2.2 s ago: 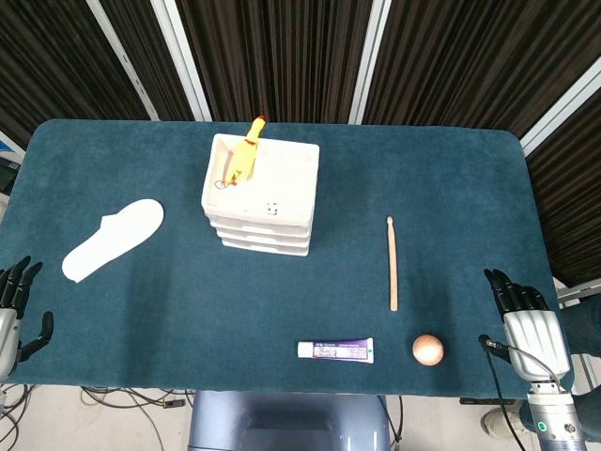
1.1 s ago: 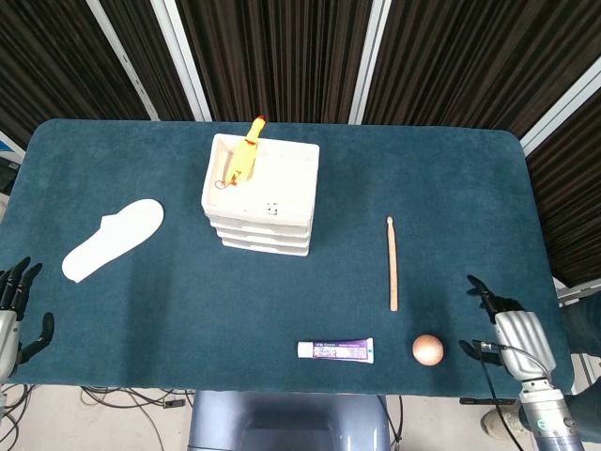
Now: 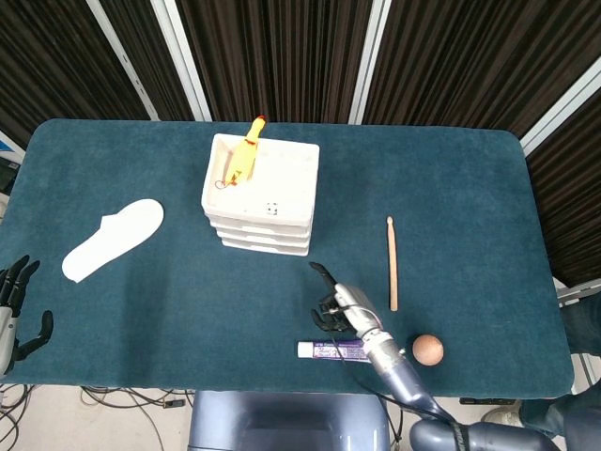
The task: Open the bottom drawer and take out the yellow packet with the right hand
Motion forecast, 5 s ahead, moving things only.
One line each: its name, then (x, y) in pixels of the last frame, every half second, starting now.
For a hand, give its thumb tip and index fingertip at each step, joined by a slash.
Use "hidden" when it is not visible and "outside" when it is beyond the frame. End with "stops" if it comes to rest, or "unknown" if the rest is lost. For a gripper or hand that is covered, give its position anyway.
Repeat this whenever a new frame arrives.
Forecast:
right robot hand: (313, 311)/(311, 263) (282, 301)/(279, 257) (268, 292)/(268, 247) (258, 286)/(261, 243) (256, 282)/(260, 241) (255, 279)/(260, 238) (253, 277)/(257, 238) (249, 277)/(252, 237) (246, 277)/(249, 236) (244, 277)/(247, 236) (243, 280)/(245, 240)

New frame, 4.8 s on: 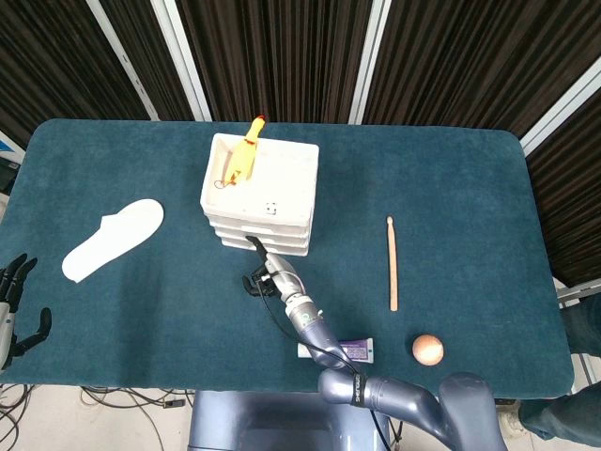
clear plastic drawer: (262, 212) (259, 219) (256, 227) (253, 237) (253, 245) (253, 247) (253, 247) (253, 247) (253, 247) (251, 252) (251, 253)
small yellow packet: hidden hidden hidden (252, 243) (252, 250) (252, 252) (252, 252) (252, 252) (252, 252) (251, 256) (251, 257)
small white die: (270, 208) (267, 212) (267, 215) stops
right robot hand: (244, 277)/(247, 237) (242, 285)/(242, 245) (242, 295)/(239, 255) (241, 307)/(236, 267) (244, 319)/(235, 277) (247, 324)/(237, 282) (251, 320)/(239, 277) (254, 313)/(240, 272) (258, 310)/(244, 272) (256, 313)/(243, 278) (256, 314)/(242, 280)

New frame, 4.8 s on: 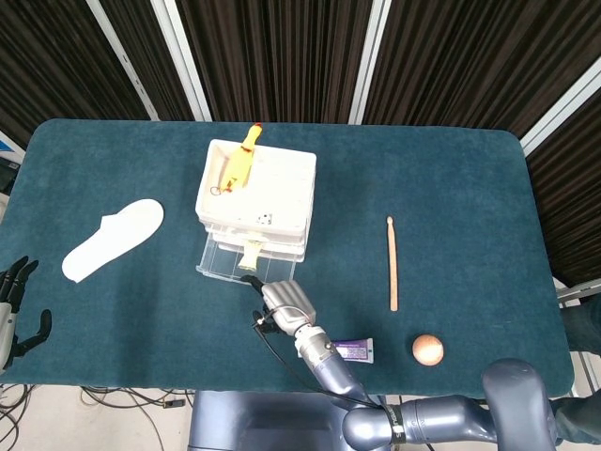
right robot hand: (254, 313)/(242, 279) (257, 315)/(242, 282) (259, 320)/(244, 288) (260, 319)/(245, 288) (259, 314)/(242, 277) (260, 301)/(236, 260) (260, 287)/(228, 250) (252, 282)/(221, 253) (245, 279)/(218, 260) (243, 276)/(219, 264) (243, 273)/(224, 265)

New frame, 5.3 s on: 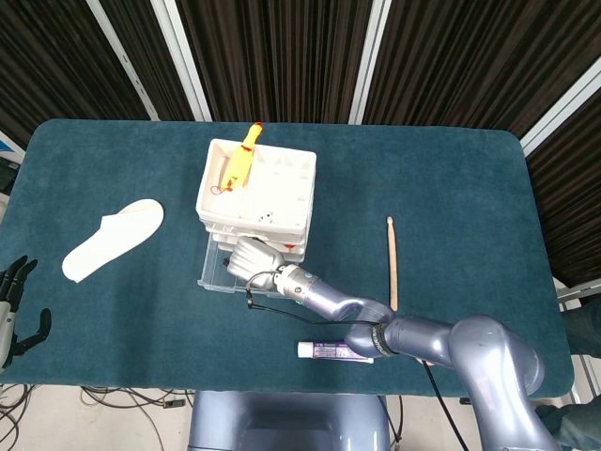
small yellow packet: hidden hidden hidden hidden hidden hidden (312, 273) (330, 270) (335, 271) stops
right robot hand: (243, 272)/(228, 264) (244, 272)/(232, 266) (245, 272)/(239, 266) (245, 271)/(240, 266) (245, 270)/(239, 264) (263, 270)/(251, 261) (311, 277)/(300, 267) (330, 276)/(321, 264) (339, 278)/(321, 255) (378, 278)/(365, 234) (448, 297)/(442, 231)

